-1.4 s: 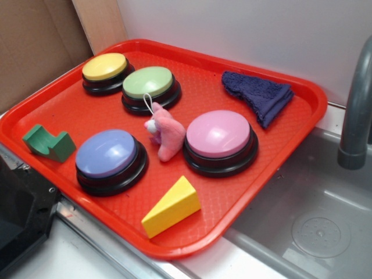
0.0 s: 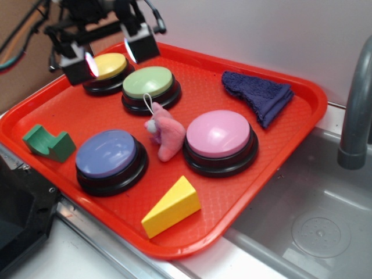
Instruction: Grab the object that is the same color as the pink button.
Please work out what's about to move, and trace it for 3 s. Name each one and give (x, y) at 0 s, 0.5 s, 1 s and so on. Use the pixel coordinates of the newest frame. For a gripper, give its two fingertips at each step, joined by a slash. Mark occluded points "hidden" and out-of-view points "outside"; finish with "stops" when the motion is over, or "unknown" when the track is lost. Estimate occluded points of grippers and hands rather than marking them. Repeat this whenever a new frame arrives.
pink plush toy: (166, 133) (166, 133) (166, 133) (167, 133) (169, 133) (155, 121) (120, 69)
robot's right gripper: (98, 81)/(147, 61) (137, 113)/(183, 97) (144, 124)/(188, 110) (151, 134)/(193, 120) (161, 130)/(185, 122) (157, 120)/(174, 115) (135, 64)/(152, 63)

